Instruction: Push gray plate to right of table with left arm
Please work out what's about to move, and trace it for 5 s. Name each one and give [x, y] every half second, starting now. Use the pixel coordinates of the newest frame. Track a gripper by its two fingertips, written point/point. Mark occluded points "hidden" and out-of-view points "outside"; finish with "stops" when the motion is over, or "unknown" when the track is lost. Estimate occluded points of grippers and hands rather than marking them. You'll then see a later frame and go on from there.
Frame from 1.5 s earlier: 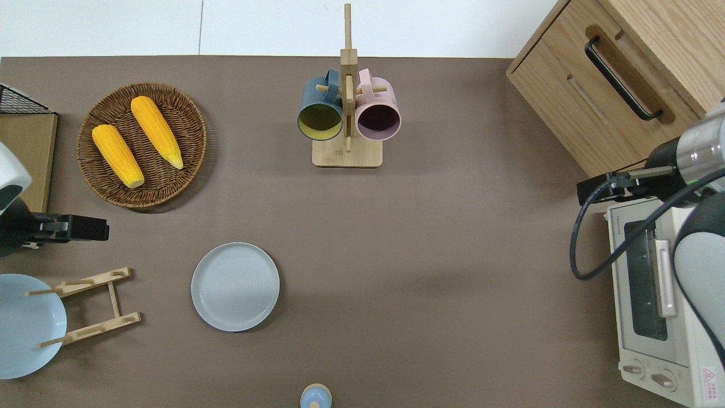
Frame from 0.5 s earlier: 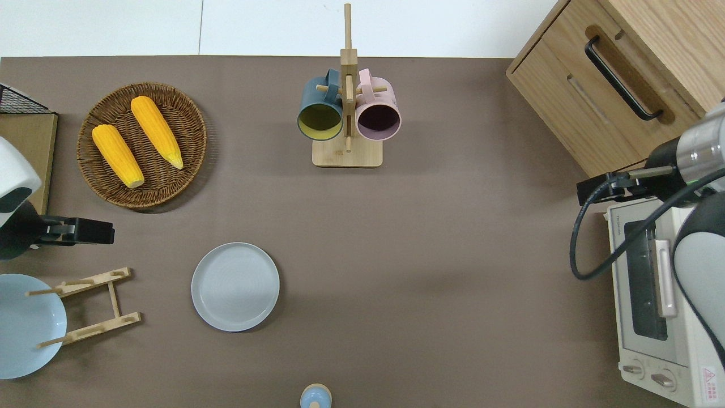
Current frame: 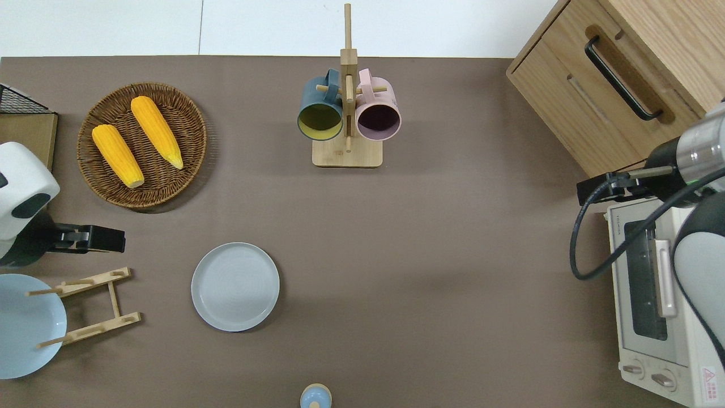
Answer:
gray plate: [236, 287] [236, 287] [236, 287] [236, 287] [236, 287] [236, 287] [236, 287] [236, 287] [239, 287] [256, 286] [278, 285]
left gripper: [125, 237]/[125, 246] [147, 249]/[147, 258] [169, 262]/[169, 270] [190, 273]/[190, 281] [203, 279]/[203, 287] [215, 284]/[215, 292] [223, 286]/[223, 293] [218, 287]/[218, 294] [215, 286]/[215, 294] [231, 285]/[232, 293] [255, 285]/[256, 293]

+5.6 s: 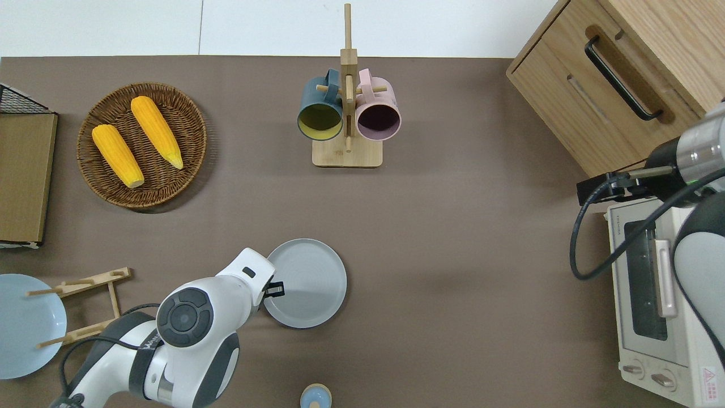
gray plate: [304, 283] [334, 282] [371, 283] [411, 281] [433, 280] [464, 278] stops
left gripper: [283, 284]/[284, 292] [315, 285]/[317, 293] [355, 287]/[357, 295] [398, 287]/[400, 295] [420, 287]/[422, 295] [451, 286]/[453, 294] [457, 284]/[459, 291] [455, 279]/[457, 285] [442, 271]/[445, 278] [388, 258]/[390, 266] [322, 250]/[323, 259]

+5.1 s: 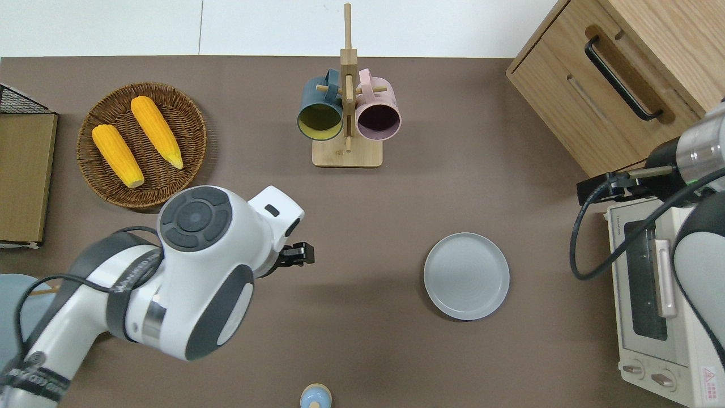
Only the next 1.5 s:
left gripper: [313, 249]/[314, 258] [208, 250]/[207, 261] [141, 250]/[140, 260] [130, 244]/[129, 254]

